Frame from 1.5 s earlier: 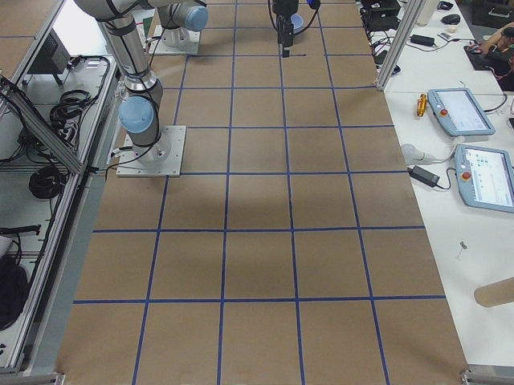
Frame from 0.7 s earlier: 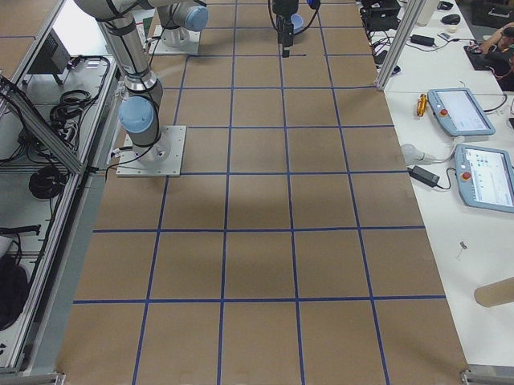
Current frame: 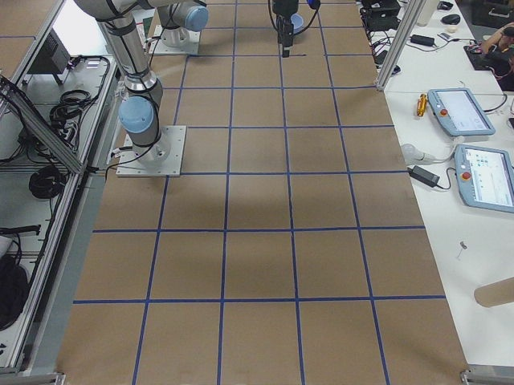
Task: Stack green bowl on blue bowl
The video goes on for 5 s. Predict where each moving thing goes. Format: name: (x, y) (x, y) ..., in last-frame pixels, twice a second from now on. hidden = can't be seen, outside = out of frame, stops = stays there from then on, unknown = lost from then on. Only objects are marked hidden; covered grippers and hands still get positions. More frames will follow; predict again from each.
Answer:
green bowl: hidden hidden hidden hidden hidden hidden hidden (298, 5) (296, 17) stops

